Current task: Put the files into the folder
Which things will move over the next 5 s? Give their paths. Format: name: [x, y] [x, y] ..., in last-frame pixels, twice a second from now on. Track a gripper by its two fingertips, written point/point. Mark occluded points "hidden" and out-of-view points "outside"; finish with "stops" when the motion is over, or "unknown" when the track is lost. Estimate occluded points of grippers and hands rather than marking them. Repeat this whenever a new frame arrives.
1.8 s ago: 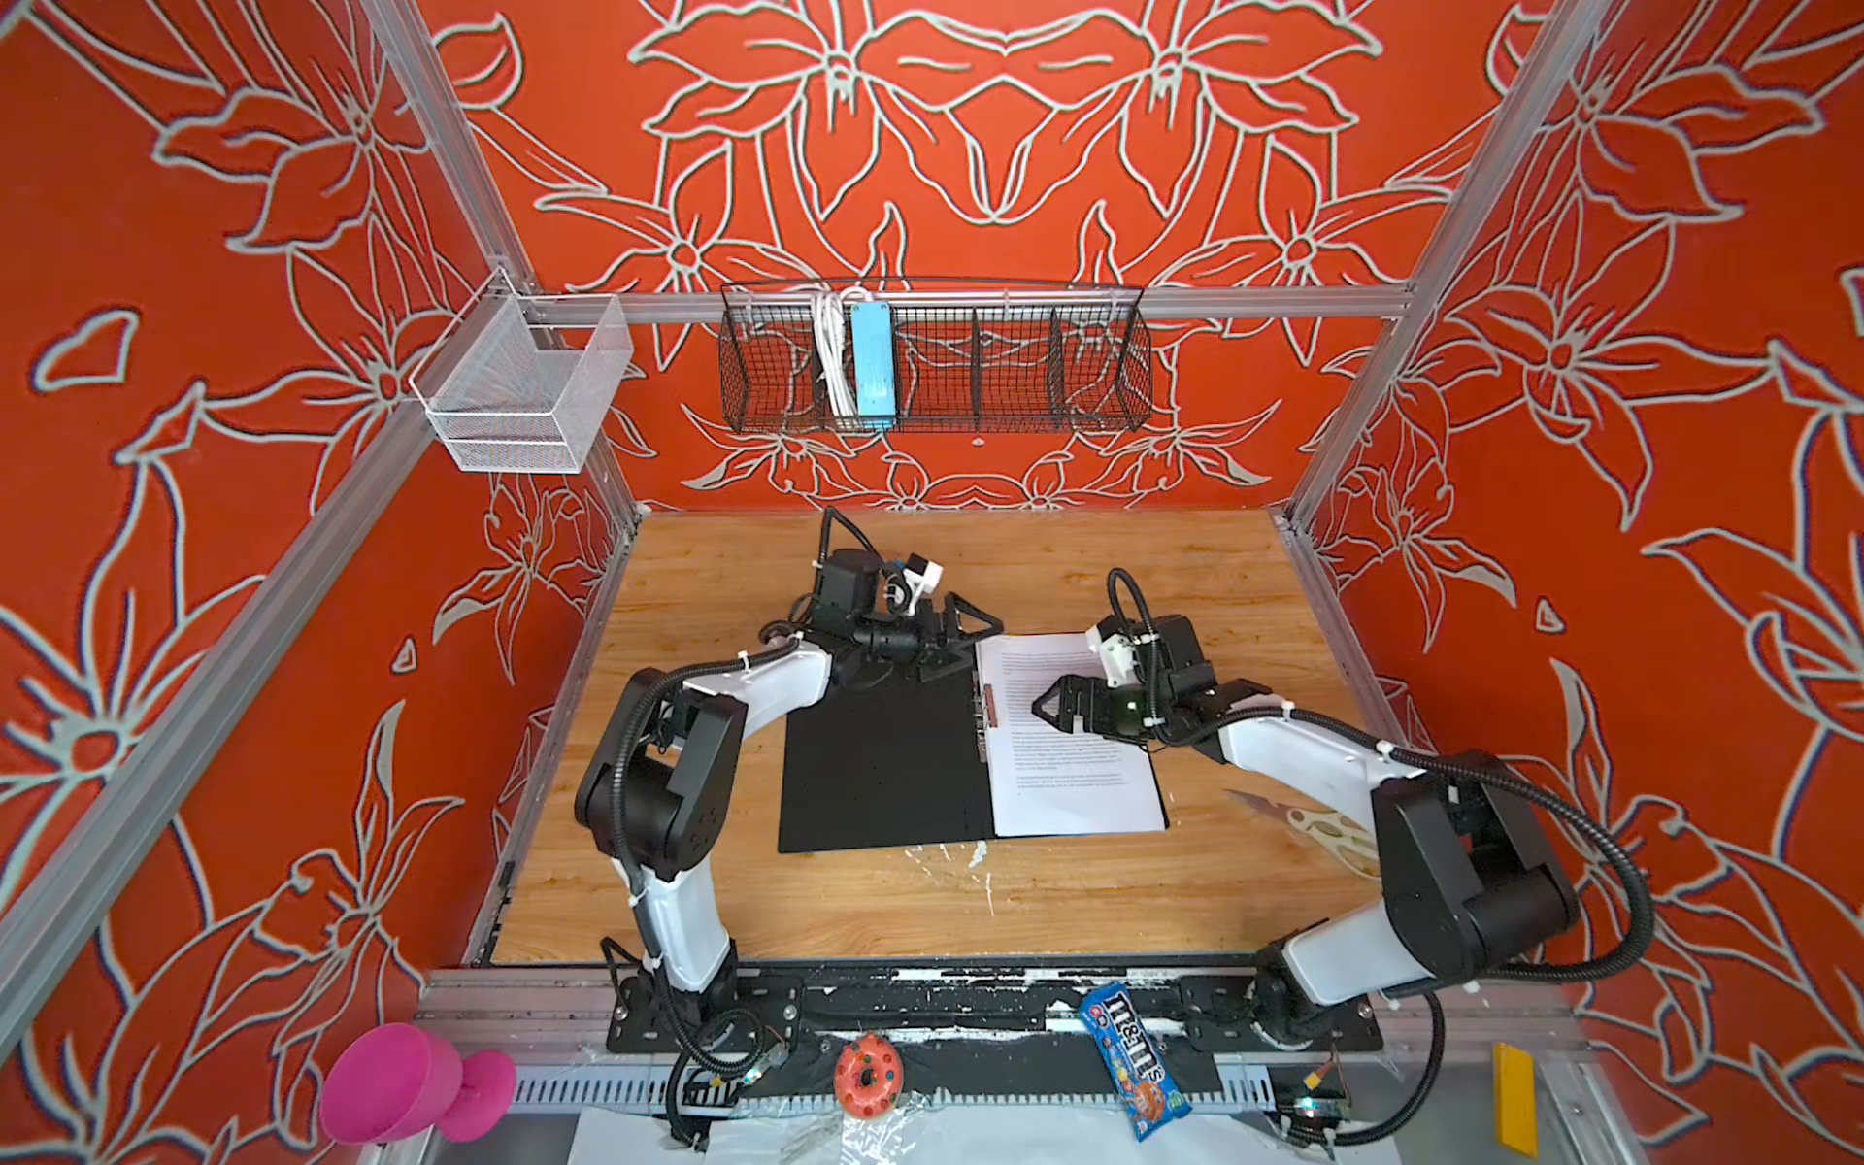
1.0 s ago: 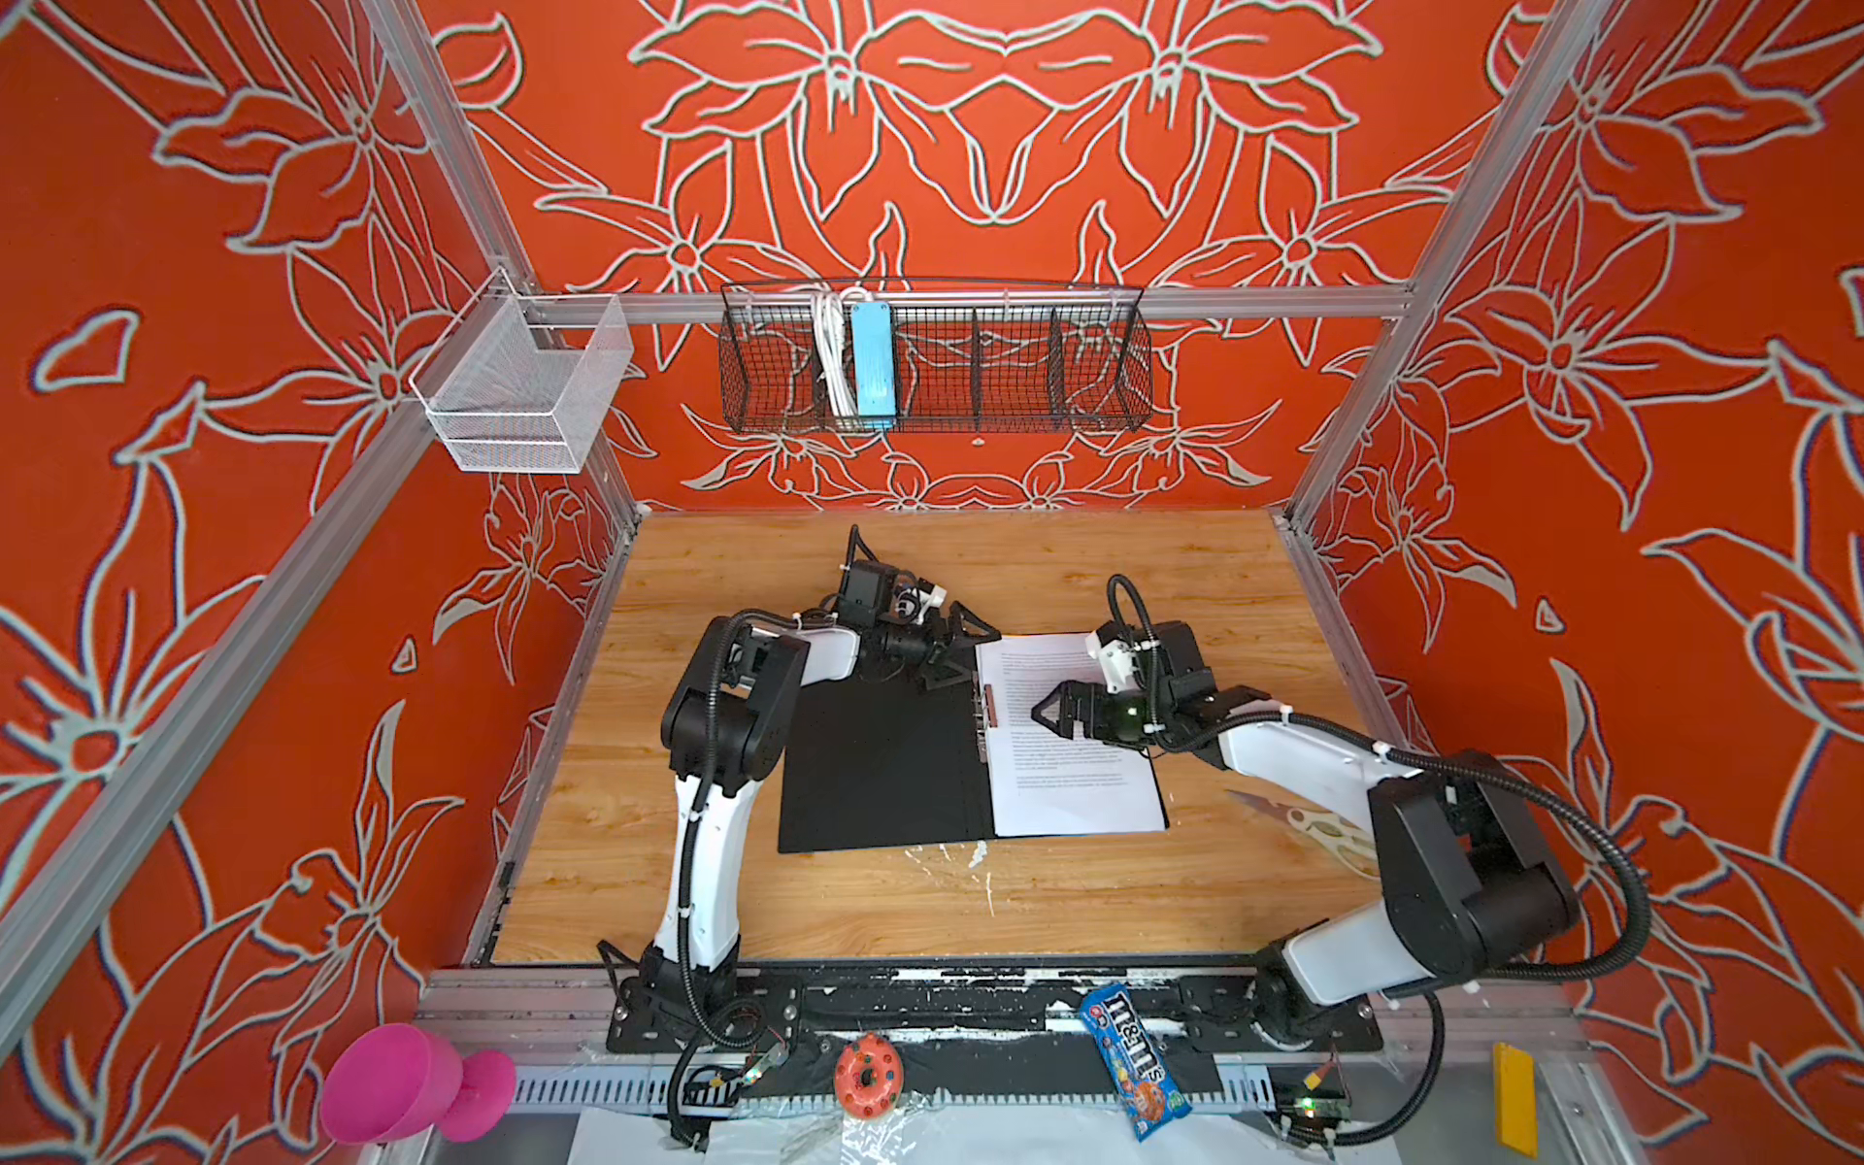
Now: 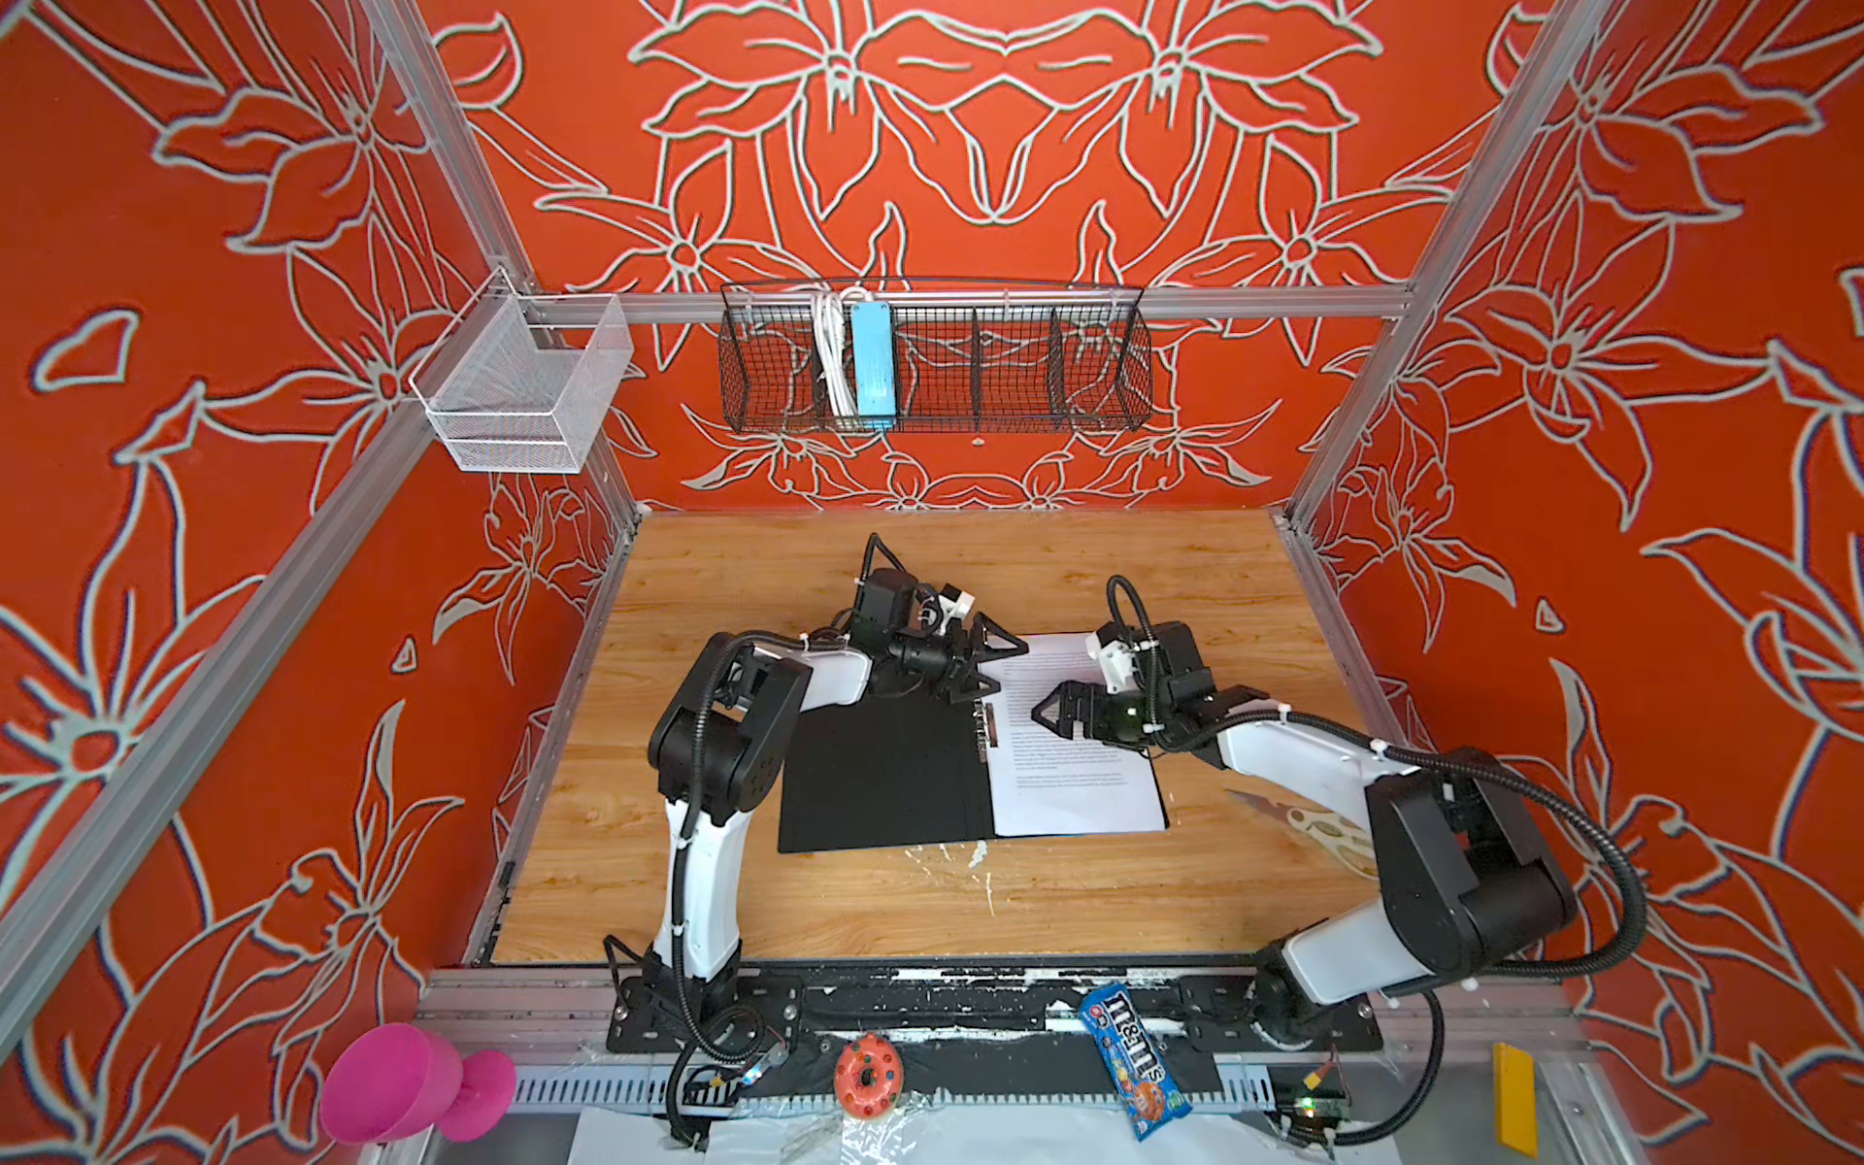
left gripper: [1028, 647]/[1002, 687] [973, 693]/[946, 731] [917, 739]/[891, 775] [895, 761]/[875, 796] [880, 775]/[865, 812] stops
right gripper: [1031, 711]/[1066, 737] [1026, 709]/[1059, 736] [1020, 708]/[1053, 734] [997, 708]/[1026, 737] [977, 708]/[1001, 738] stops

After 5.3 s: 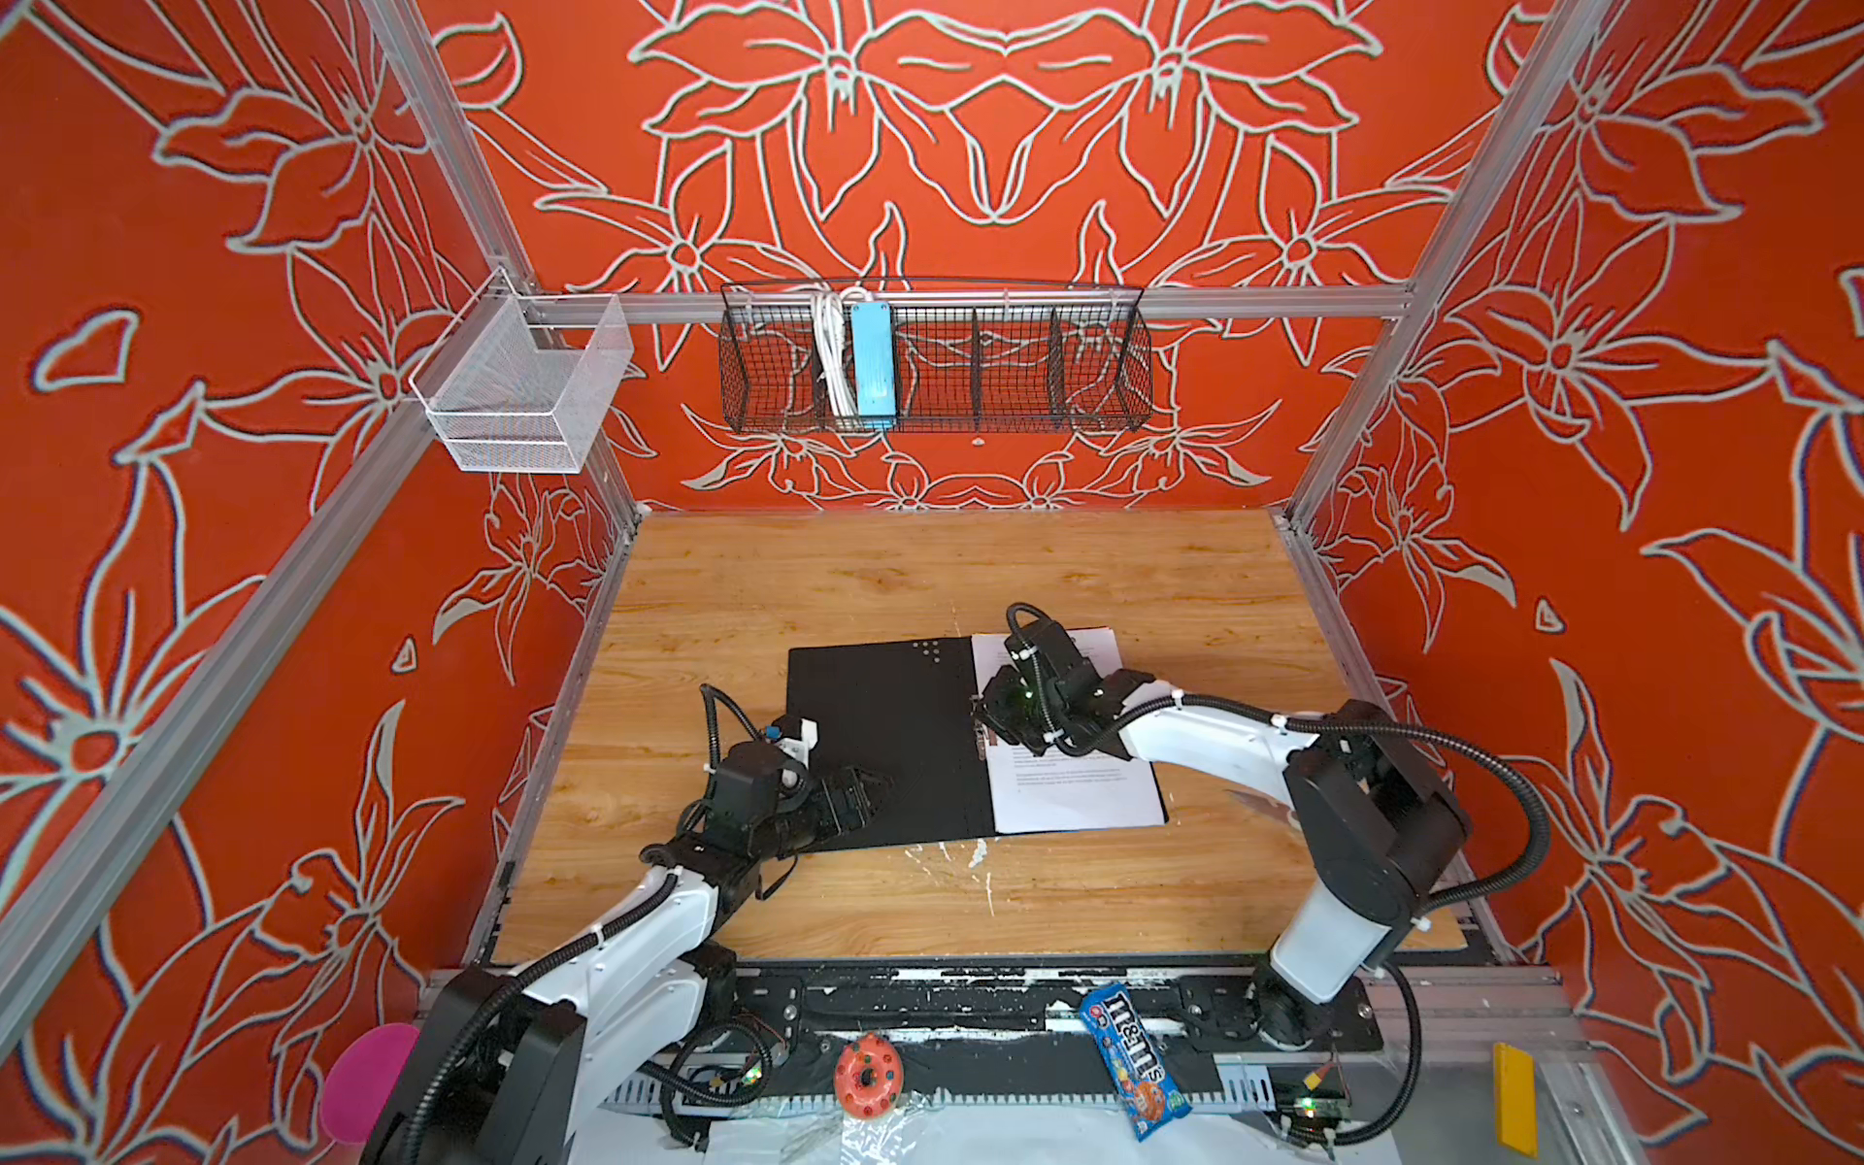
left gripper: [880, 781]/[865, 815] [880, 783]/[865, 818] [877, 781]/[865, 815] [862, 757]/[859, 792] [862, 749]/[859, 783] [859, 734]/[859, 772] [855, 715]/[858, 750] [849, 697]/[855, 729] [828, 706]/[834, 735] [836, 684]/[842, 711] [833, 682]/[836, 708]
right gripper: [973, 702]/[993, 734] [973, 711]/[993, 737] [982, 731]/[1005, 751] [987, 746]/[1011, 766] [987, 743]/[1011, 766] [990, 740]/[1013, 763] [1003, 718]/[1030, 746] [1023, 698]/[1052, 729] [1122, 723]/[1149, 748] [1127, 725]/[1156, 749] [1130, 711]/[1156, 734]

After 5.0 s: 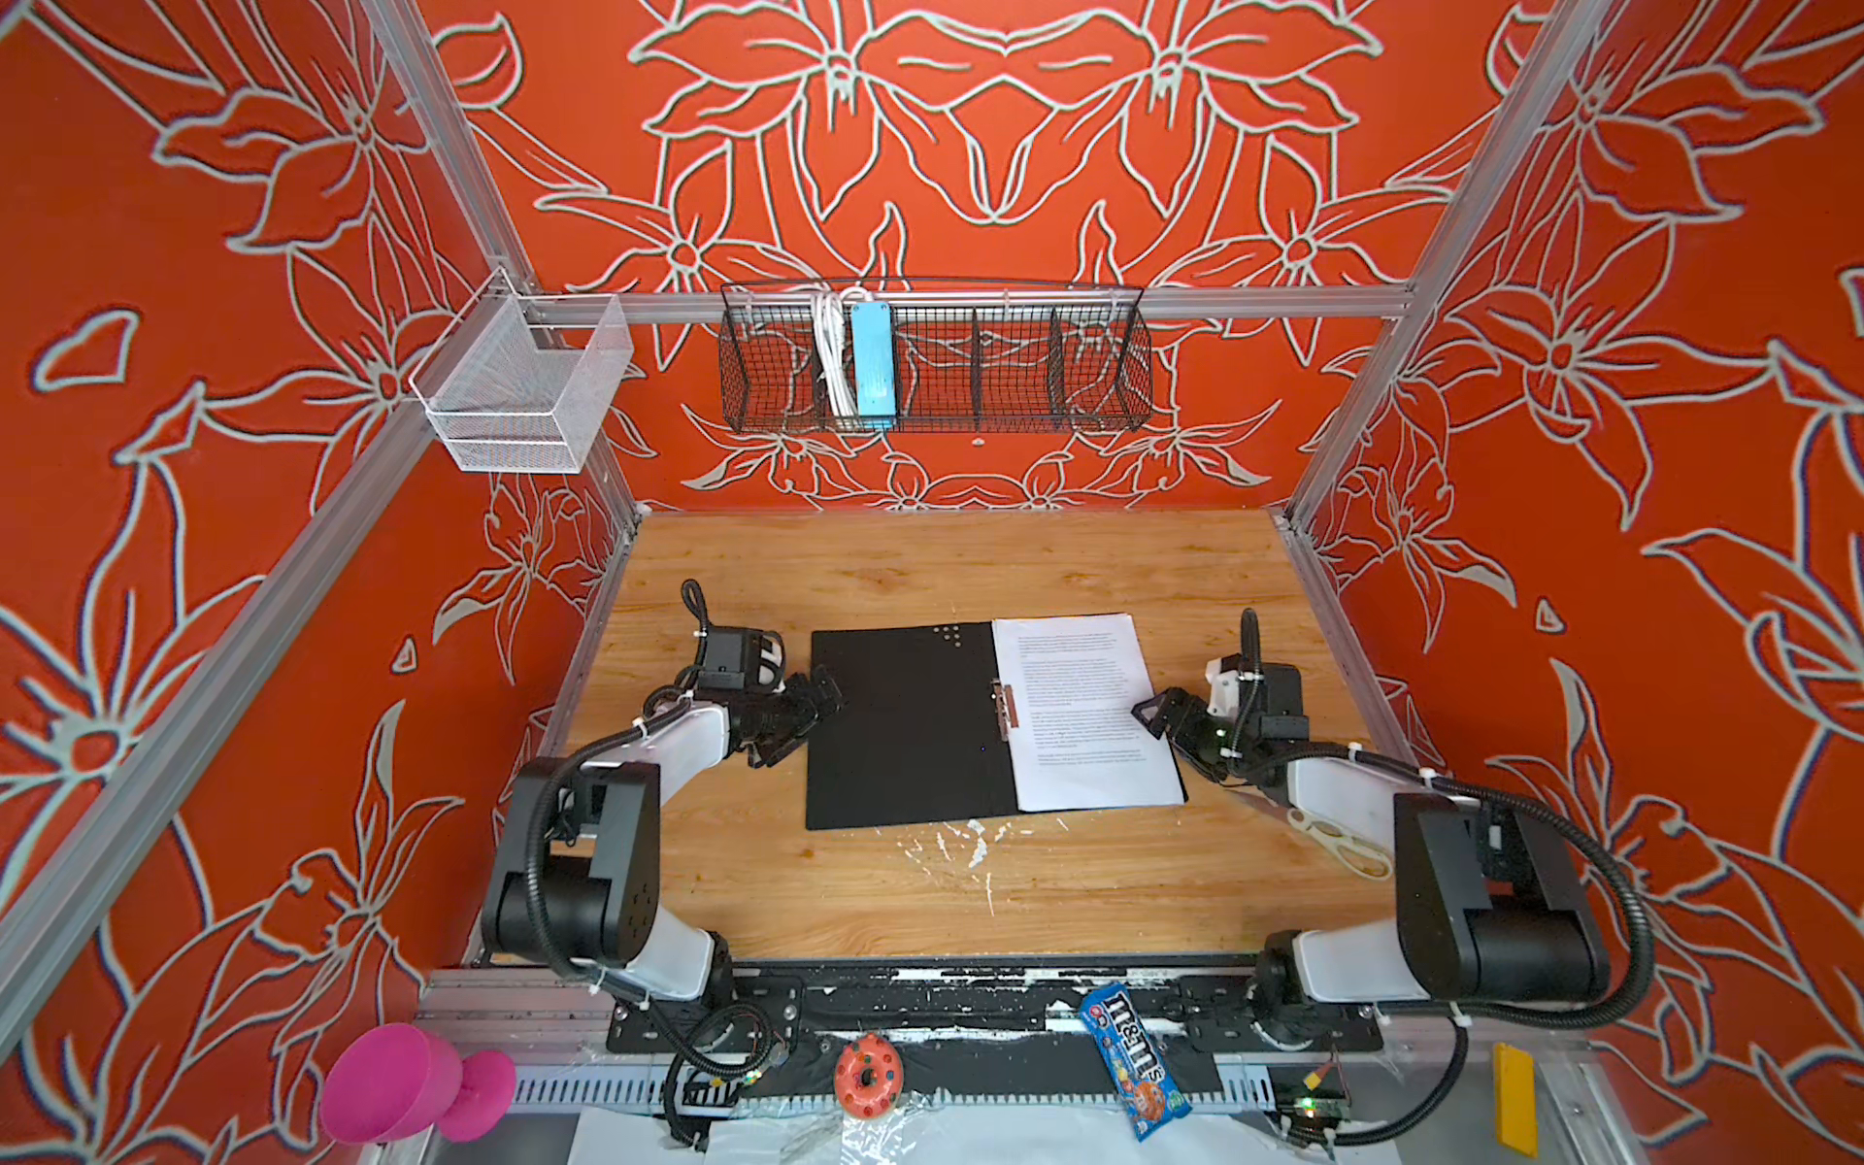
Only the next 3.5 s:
blue folder with black interior: [990, 722] [1019, 693] [1039, 696] stops
left gripper: [833, 682]/[836, 708] [888, 600]/[894, 641] [1110, 668]/[1079, 637] [1136, 682]/[1104, 650] [976, 682]/[961, 684] [815, 682]/[818, 718] [775, 692]/[789, 738] [766, 702]/[789, 751]
right gripper: [1130, 711]/[1156, 734] [1124, 711]/[1150, 737] [1129, 698]/[1162, 733] [1211, 662]/[1228, 711] [1220, 680]/[1225, 728] [1230, 698]/[1221, 745] [1216, 693]/[1206, 740] [1200, 684]/[1191, 731]

